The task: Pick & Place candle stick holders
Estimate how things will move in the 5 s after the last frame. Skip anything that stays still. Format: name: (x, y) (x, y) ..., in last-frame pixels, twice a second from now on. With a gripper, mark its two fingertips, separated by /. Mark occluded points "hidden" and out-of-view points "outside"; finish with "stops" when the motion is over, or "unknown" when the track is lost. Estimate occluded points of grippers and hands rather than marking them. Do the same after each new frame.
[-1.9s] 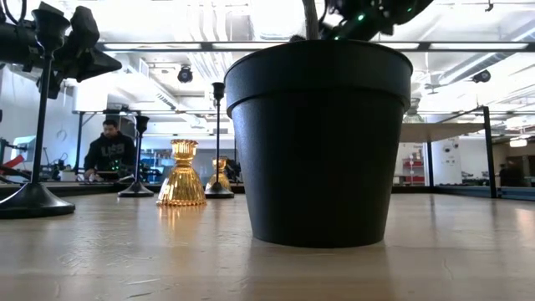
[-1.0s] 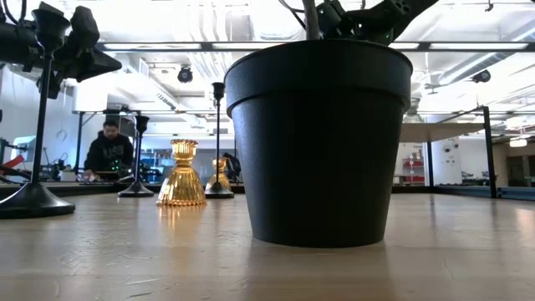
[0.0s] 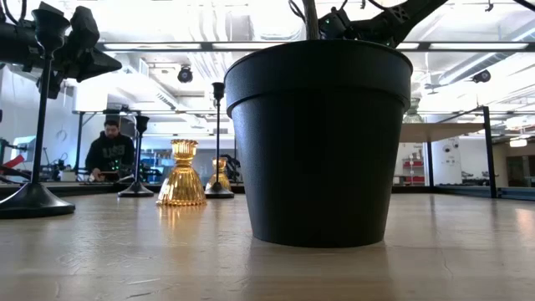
robot's left gripper: (122, 67)/(122, 67) (122, 67)/(122, 67) (122, 67)/(122, 67) (122, 67)/(122, 67) (122, 67)/(122, 67) (122, 67)/(122, 67) (122, 67)/(122, 67) (122, 67)/(122, 67) (122, 67)/(122, 67) (122, 67)/(122, 67) (124, 46)/(124, 45)
robot's right gripper: (298, 107)/(306, 109) (297, 109)/(304, 110) (296, 109)/(305, 111) (293, 108)/(305, 111) (289, 102)/(304, 104) (288, 87)/(302, 89) (298, 41)/(310, 43) outside outside outside outside

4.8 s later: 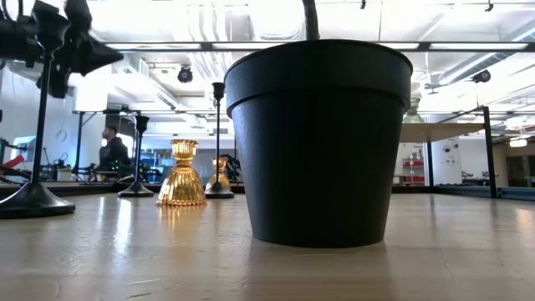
robot's left gripper: (125, 57)/(125, 57) (128, 23)/(128, 22) (150, 18)/(150, 18) (151, 21)/(156, 17) (172, 45)/(177, 41) (193, 83)/(197, 80) (199, 73)/(202, 71) (212, 17)/(213, 8) (207, 46)/(210, 41) (194, 101)/(198, 99) (210, 122)/(215, 121)

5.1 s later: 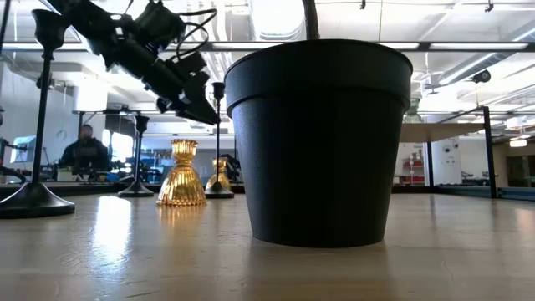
black candlestick holder: (218, 140) (218, 140) (217, 140) (247, 97) (276, 54) (306, 52) (323, 93) (326, 107) (326, 115) stops
robot's left gripper: (215, 122)/(220, 121) (220, 115)/(226, 113) (224, 113)/(224, 113) (240, 46)/(240, 45) (270, 7)/(270, 6) (309, 18)/(310, 17) (326, 36)/(326, 36) (331, 49)/(331, 49) (330, 54)/(331, 53) stops

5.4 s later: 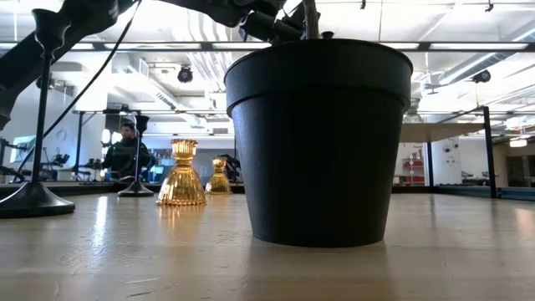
black candlestick holder: (40, 115) (40, 115) (40, 115) (40, 115) (40, 115) (40, 115) (40, 115) (40, 115) (42, 115) (44, 115) (56, 115)
robot's left gripper: (328, 57)/(332, 53) (325, 62)/(330, 58) (314, 64)/(320, 58) (278, 48)/(283, 40) (181, 15)/(185, 3) (57, 59)/(50, 40) (7, 118)/outside (38, 132)/(11, 104) (46, 126)/(17, 100) (60, 115)/(32, 88) (62, 92)/(46, 76)

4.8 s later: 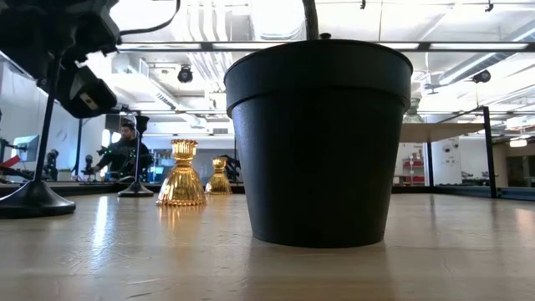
black candlestick holder: (46, 116) (67, 113) (128, 68) (207, 16) (260, 4) (293, 3) (320, 2) stops
robot's left gripper: (62, 97)/(38, 73) (74, 95)/(72, 93) (144, 51)/(143, 50) outside outside outside outside stops

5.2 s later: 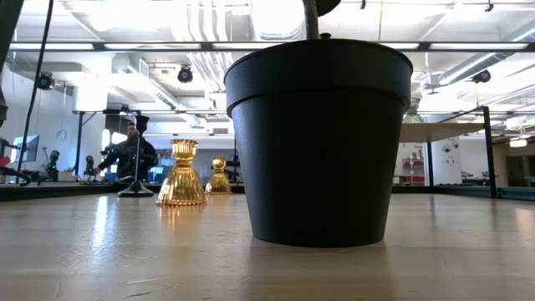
black candlestick holder: (322, 2) (324, 1) (325, 0) (330, 0) (338, 0) (350, 0) (370, 1) (383, 22) (384, 68) (372, 98) (363, 114)
robot's right gripper: outside outside outside outside outside outside outside (381, 9)/(381, 9) (383, 51)/(383, 51) (371, 68)/(371, 68) (366, 76)/(366, 76)

